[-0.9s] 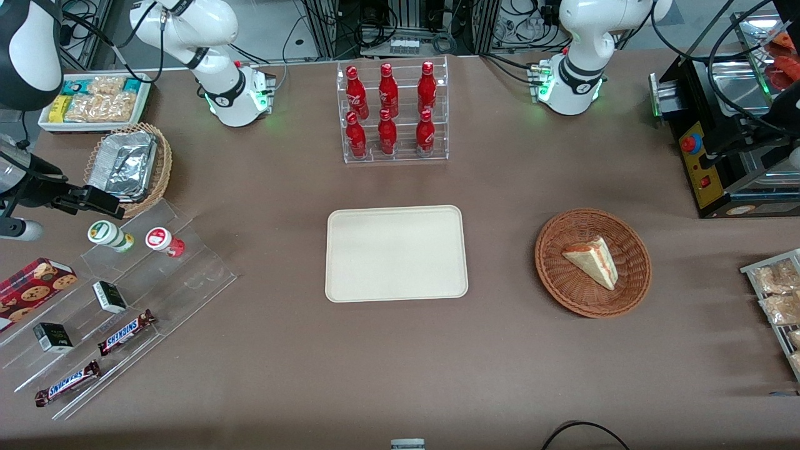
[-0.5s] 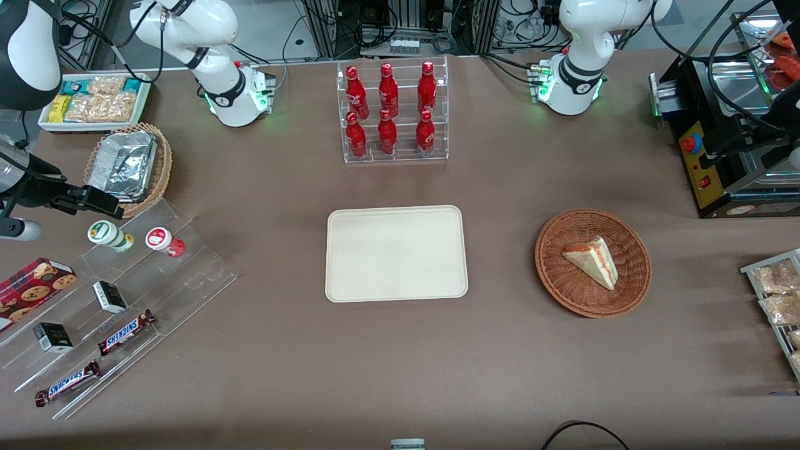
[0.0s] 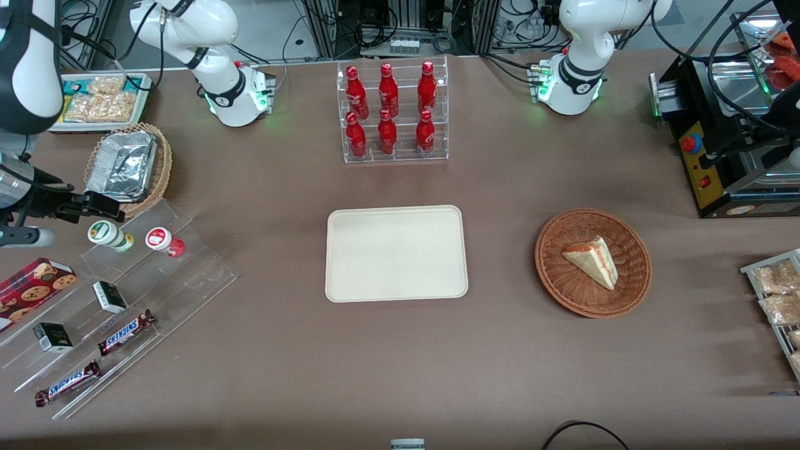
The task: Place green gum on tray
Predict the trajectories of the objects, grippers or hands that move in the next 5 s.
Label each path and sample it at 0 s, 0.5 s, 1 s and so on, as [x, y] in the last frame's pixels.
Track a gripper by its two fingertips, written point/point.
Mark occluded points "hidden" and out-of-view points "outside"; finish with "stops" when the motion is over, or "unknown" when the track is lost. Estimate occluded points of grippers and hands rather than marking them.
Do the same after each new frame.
green and white gum canister: [110, 235] [110, 235] [110, 235] [110, 235] [110, 235] [110, 235] [110, 235] [104, 233] [131, 235] [164, 237] [238, 242]
gripper: [80, 219]/[122, 218] [73, 230]/[113, 216] [75, 237]/[113, 217] [75, 239]/[112, 221] [84, 236]/[120, 218] [89, 237]/[123, 219] [96, 237]/[118, 225] [89, 235]/[111, 223] [78, 234]/[103, 221] [136, 236]/[162, 224] [230, 239]/[256, 232]

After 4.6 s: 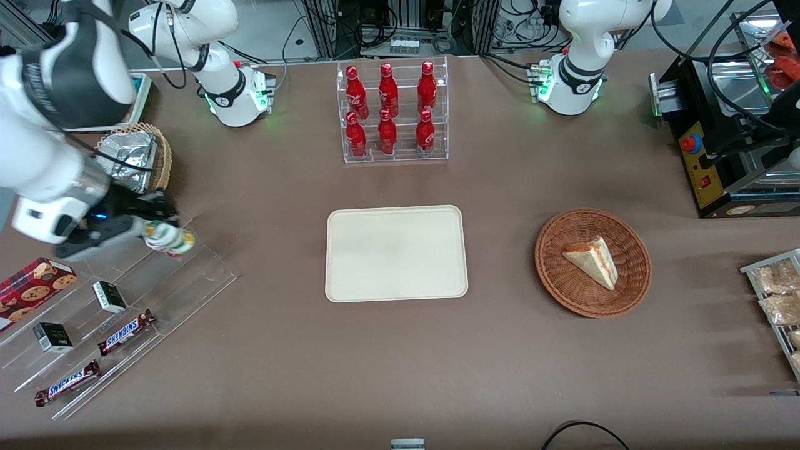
green and white gum canister: [169, 238] [249, 243] [330, 249] [381, 249] [395, 246] stops
gripper: [150, 236]/[176, 225] [247, 241]/[273, 235] [336, 246]/[360, 246] [372, 246]/[394, 247] [386, 241]/[407, 242] [383, 240]/[410, 242] [370, 248]/[403, 250] [287, 244]/[326, 247] [182, 219]/[223, 222] [118, 211]/[158, 217] [77, 208]/[118, 212]

